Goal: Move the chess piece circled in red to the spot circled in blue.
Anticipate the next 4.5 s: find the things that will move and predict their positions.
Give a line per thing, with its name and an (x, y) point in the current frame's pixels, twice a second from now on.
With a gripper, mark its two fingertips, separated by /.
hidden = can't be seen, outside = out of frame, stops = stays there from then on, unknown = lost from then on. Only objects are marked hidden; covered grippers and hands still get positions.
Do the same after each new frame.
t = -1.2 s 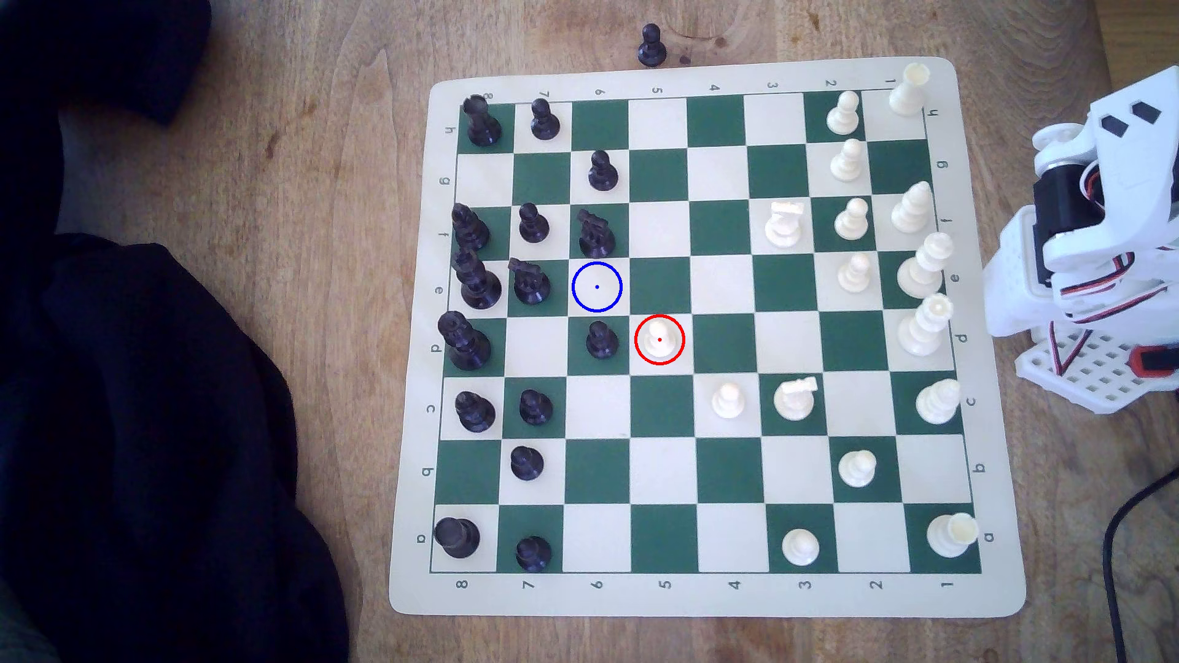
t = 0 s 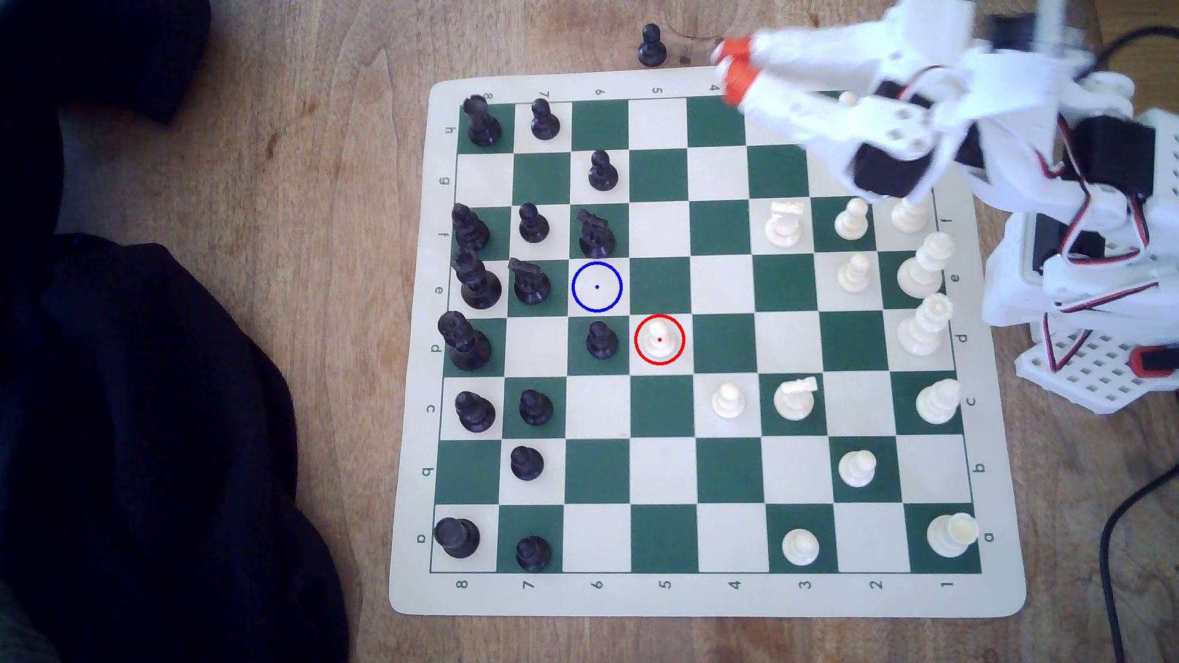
gripper: (704, 93)/(704, 92) (673, 246)/(673, 243) (649, 304)/(656, 273) (655, 335)/(663, 303) (647, 351)/(653, 324) (649, 355)/(654, 333) (656, 361)/(659, 350) (602, 305)/(605, 294) (592, 293)/(595, 283) (586, 299)/(589, 289)

